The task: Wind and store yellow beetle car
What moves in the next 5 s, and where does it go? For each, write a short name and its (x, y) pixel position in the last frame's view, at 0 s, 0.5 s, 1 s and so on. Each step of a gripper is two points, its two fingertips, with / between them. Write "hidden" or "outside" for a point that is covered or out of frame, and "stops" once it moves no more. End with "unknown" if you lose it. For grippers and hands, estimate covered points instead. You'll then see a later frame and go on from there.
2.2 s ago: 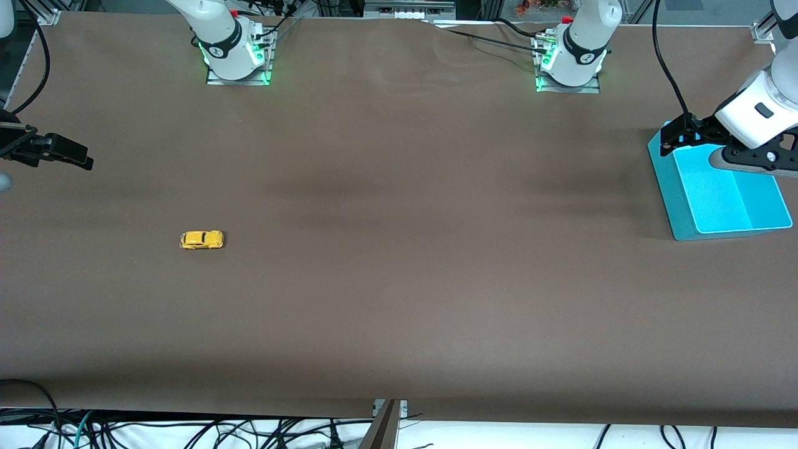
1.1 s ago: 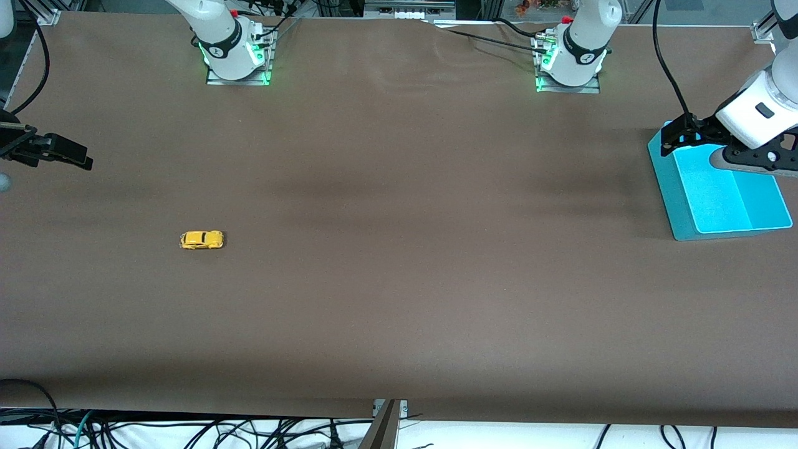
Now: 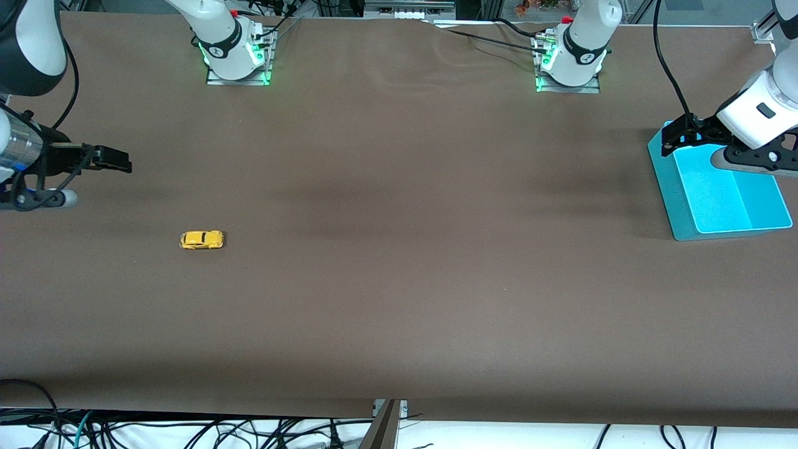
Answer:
yellow toy beetle car: (202, 239) (202, 239) (202, 239) (202, 239) (202, 239) (202, 239) (202, 240) (202, 242) (195, 242) (166, 241) (182, 238)
robot's left gripper: (666, 151)/(715, 157) (666, 151)/(715, 157) (666, 151)/(715, 157) (666, 151)/(715, 157) (667, 151)/(716, 157) (667, 153)/(717, 159) (663, 154)/(711, 160) (669, 155)/(717, 161) (664, 145)/(712, 152) (679, 140)/(728, 144) (682, 141)/(730, 145)
robot's right gripper: (82, 170)/(128, 167) (112, 198)/(146, 176) (135, 231)/(156, 199) (162, 249)/(176, 216) (174, 251)/(185, 219) (186, 255)/(194, 224) (192, 253)/(196, 231) (194, 249)/(196, 236) (188, 249)/(191, 236) (157, 249)/(160, 236) (138, 246)/(141, 233)

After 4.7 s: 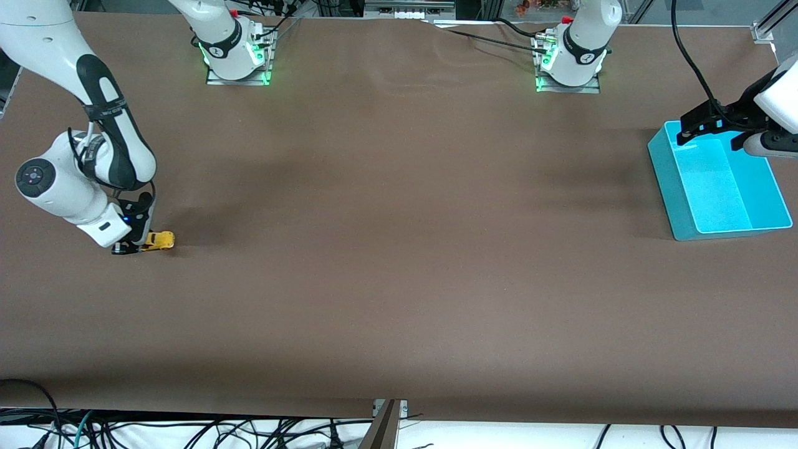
yellow toy beetle car: (153, 241) (204, 235) (254, 230) (323, 223) (459, 208) (540, 197) (571, 193) stops
robot's left gripper: (680, 140)/(729, 144) (681, 144)/(728, 148) (681, 145)/(729, 149) (681, 145)/(729, 149) (682, 145)/(729, 149) (682, 146)/(730, 150) (677, 153)/(723, 156) (652, 179)/(693, 181) (618, 190)/(654, 192) (594, 188)/(626, 198) (588, 182)/(614, 204)
robot's right gripper: (144, 246)/(147, 234) (138, 246)/(142, 233) (119, 269)/(127, 237) (109, 275)/(119, 240) (92, 280)/(111, 244) (67, 269)/(99, 237) (75, 247)/(113, 223) (94, 213)/(137, 203) (103, 199)/(150, 192) (77, 191)/(128, 187) (49, 166)/(105, 164)

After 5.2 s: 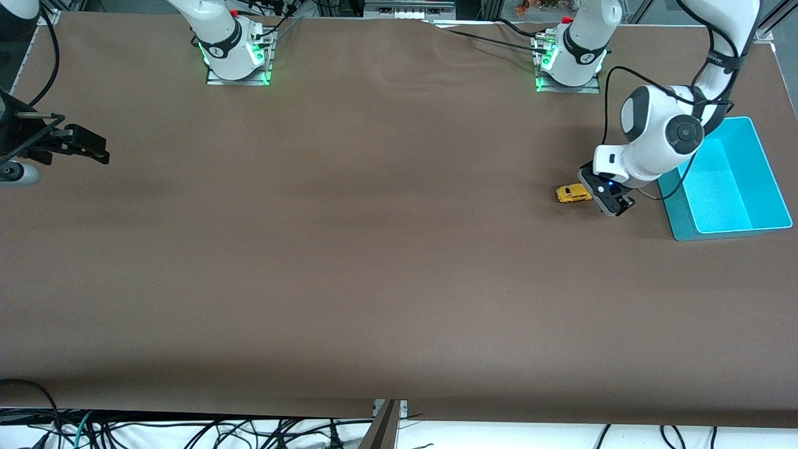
yellow toy beetle car: (576, 192) (576, 192) (575, 193) (582, 197) (608, 191) (647, 175) (685, 159) (698, 153) (692, 154) stops
robot's left gripper: (584, 182)/(604, 207) (572, 181)/(587, 208) (569, 181)/(581, 204) (574, 190)/(581, 203) (608, 190)/(613, 205) (671, 182)/(673, 199) (697, 158)/(697, 174) (699, 141)/(699, 156) (681, 148)/(681, 162) (690, 138)/(692, 167) (709, 135)/(711, 167)
robot's right gripper: (52, 160)/(104, 159) (55, 153)/(103, 153) (70, 156)/(117, 156) stops

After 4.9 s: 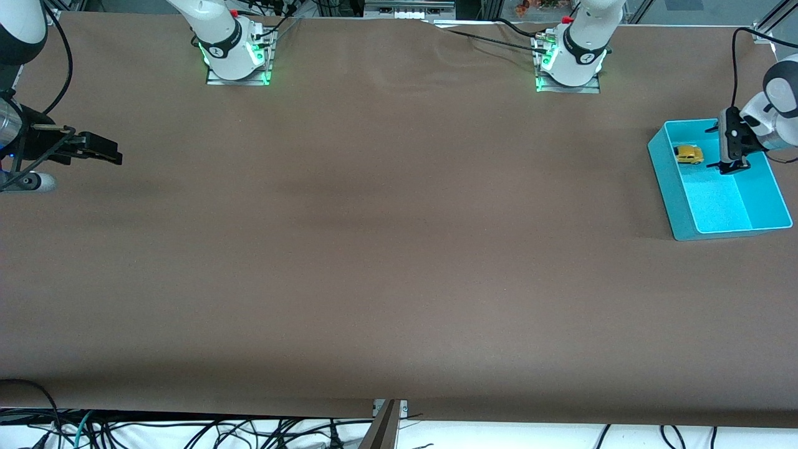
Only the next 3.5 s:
robot's left gripper: (707, 134)/(709, 165) (714, 153)/(725, 187) (707, 166)/(738, 198) (672, 162)/(716, 184) (647, 159)/(696, 169) (662, 163)/(711, 170) stops

